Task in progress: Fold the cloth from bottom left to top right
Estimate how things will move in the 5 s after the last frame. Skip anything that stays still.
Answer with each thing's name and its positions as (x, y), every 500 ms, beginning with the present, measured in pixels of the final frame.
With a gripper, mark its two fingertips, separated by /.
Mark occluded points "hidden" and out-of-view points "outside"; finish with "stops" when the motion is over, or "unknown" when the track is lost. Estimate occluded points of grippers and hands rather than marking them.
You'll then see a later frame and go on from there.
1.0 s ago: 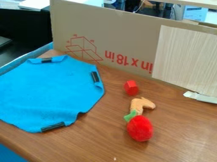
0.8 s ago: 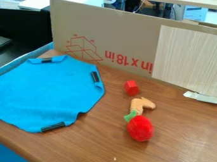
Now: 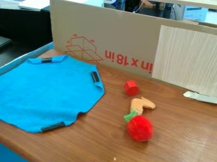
blue cloth: (43, 93) (43, 93) (43, 93) (43, 93) (42, 93) (40, 93) (41, 93) (48, 94) (54, 92) (58, 90) (66, 89)
robot gripper: outside outside outside outside outside outside outside (18, 75)/(23, 74) (40, 73)/(45, 72) (65, 70)/(69, 69) (78, 70)/(86, 67)

